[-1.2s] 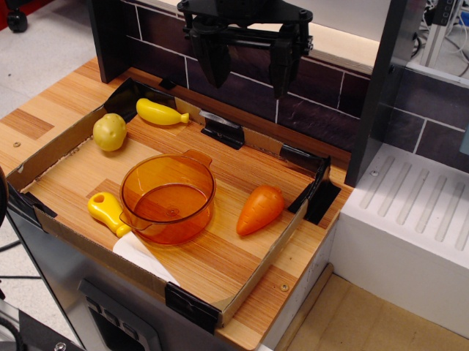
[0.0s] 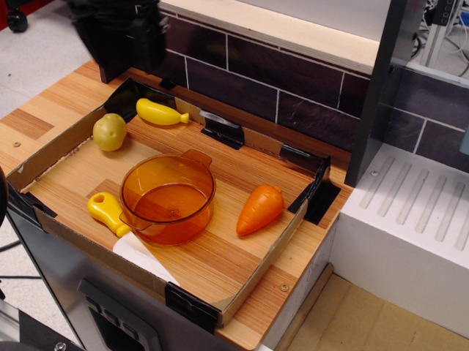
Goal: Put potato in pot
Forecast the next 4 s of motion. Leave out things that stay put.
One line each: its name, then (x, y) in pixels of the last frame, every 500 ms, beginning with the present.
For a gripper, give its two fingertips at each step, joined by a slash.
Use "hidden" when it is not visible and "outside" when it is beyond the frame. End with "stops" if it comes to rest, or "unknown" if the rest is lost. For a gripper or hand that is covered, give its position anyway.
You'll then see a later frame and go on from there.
yellow toy potato: (110, 132) (111, 133) (116, 134) (122, 134) (119, 127) (115, 119) (123, 138) (149, 186) (162, 208)
black robot gripper: (107, 66)/(150, 72) (89, 104)/(137, 113) (93, 132)/(137, 144) (97, 139)/(137, 151) (103, 137)/(139, 147) (100, 129)/(137, 140) (108, 147)/(146, 162) (130, 186)/(170, 205) (134, 189)/(181, 208)

